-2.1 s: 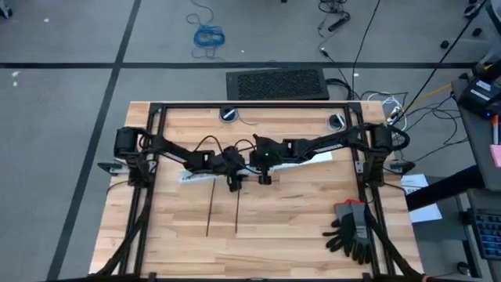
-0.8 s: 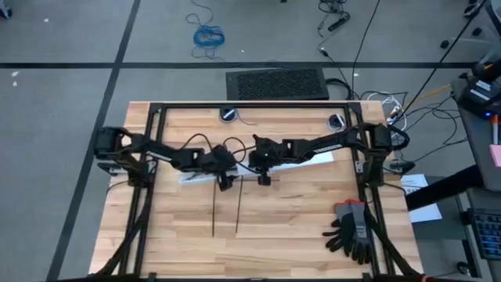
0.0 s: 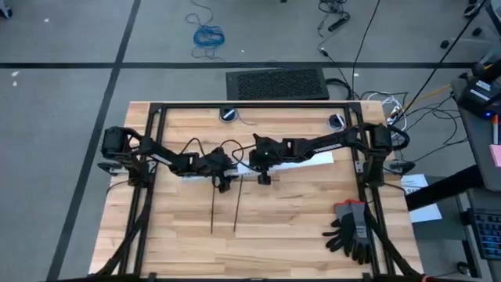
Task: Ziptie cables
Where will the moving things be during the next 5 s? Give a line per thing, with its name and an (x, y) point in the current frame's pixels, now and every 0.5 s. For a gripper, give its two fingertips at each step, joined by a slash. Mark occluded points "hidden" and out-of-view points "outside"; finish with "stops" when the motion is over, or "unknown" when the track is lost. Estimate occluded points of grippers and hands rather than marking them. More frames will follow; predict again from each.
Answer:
black zip tie: (213, 204) (214, 204) (216, 203) (217, 204) (220, 204) (220, 203) (220, 203) (221, 202) (223, 203) stops
black zip tie: (238, 202) (240, 202) (241, 200) (241, 201) (246, 201) (246, 201) (245, 201) (246, 201) stops

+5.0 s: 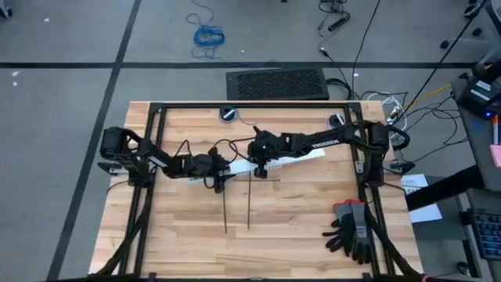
right gripper: (247, 161)/(247, 157) (246, 161)/(247, 158) (246, 161)/(247, 158) (245, 163)/(245, 160) (242, 166)/(243, 163) (239, 169)/(240, 166) stops

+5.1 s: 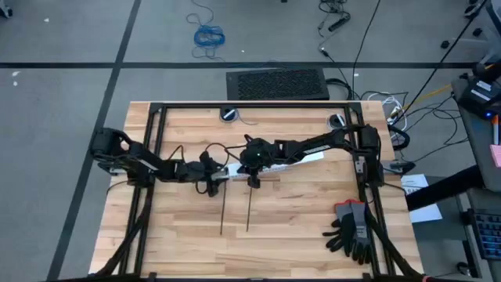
black zip tie: (223, 204) (222, 204) (224, 205) (227, 205) (234, 205) (235, 206) stops
black zip tie: (250, 202) (249, 201) (250, 201) (253, 201) (259, 201) stops

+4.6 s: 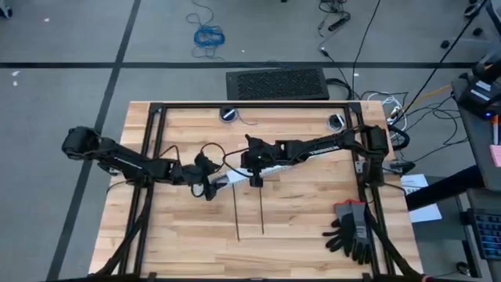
right gripper: (241, 168)/(241, 164) (242, 170)/(242, 165) (238, 172)/(238, 168) (235, 175)/(235, 171) (229, 176)/(230, 172) (235, 176)/(236, 171) (236, 174)/(237, 170) (235, 173)/(235, 169) (247, 170)/(246, 164) (235, 173)/(236, 169) (234, 173)/(235, 169)

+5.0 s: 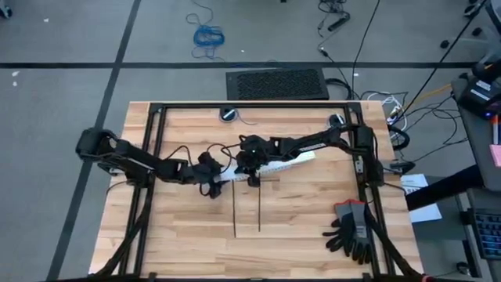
left gripper: (229, 181)/(224, 173) (220, 184)/(215, 174) (219, 184)/(216, 174) (220, 185)/(217, 175) (220, 185)/(217, 175) (221, 183)/(218, 175) (224, 181)/(220, 173) (224, 180)/(220, 172) (226, 178)/(222, 171) (227, 175)/(223, 167) (227, 172)/(223, 164)

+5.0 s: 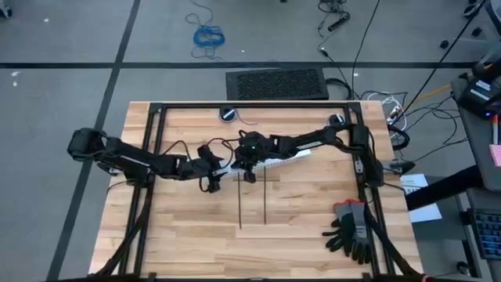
left gripper: (227, 172)/(223, 164) (216, 175)/(213, 167) (212, 179)/(207, 164) (214, 179)/(208, 163) (218, 179)/(215, 169) (219, 178)/(216, 171) stops

